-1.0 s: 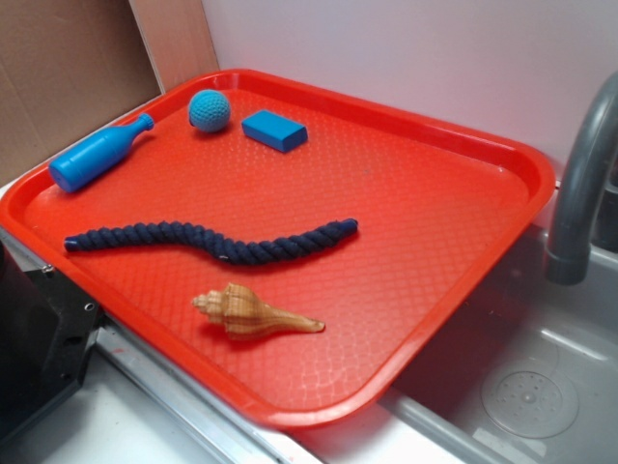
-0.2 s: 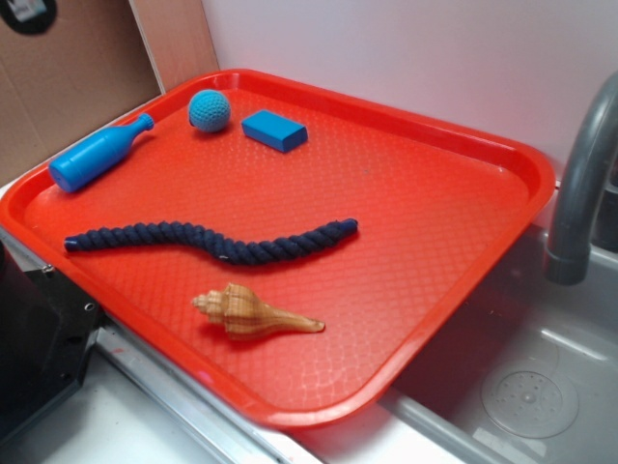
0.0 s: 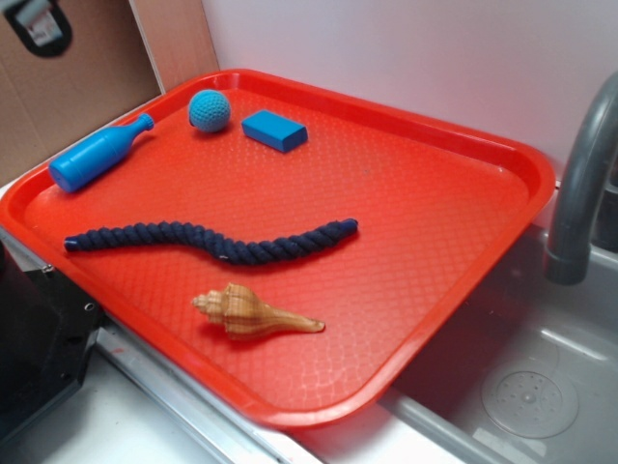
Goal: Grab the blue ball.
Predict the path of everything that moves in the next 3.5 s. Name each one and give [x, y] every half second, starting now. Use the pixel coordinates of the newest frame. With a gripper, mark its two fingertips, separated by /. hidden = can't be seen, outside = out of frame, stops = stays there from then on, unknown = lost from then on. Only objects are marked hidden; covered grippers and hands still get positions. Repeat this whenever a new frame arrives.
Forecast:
blue crocheted ball: [209, 111] [209, 111] [209, 111] [213, 108] [217, 106] [216, 106] [192, 109] [158, 70]
robot's right gripper: [38, 8]/[64, 40] [107, 33]/[115, 70] [156, 64]/[163, 104] [195, 91]/[199, 131] [217, 97]/[220, 133] [218, 104]/[221, 127] [191, 107]/[203, 126] [152, 68]/[172, 80]

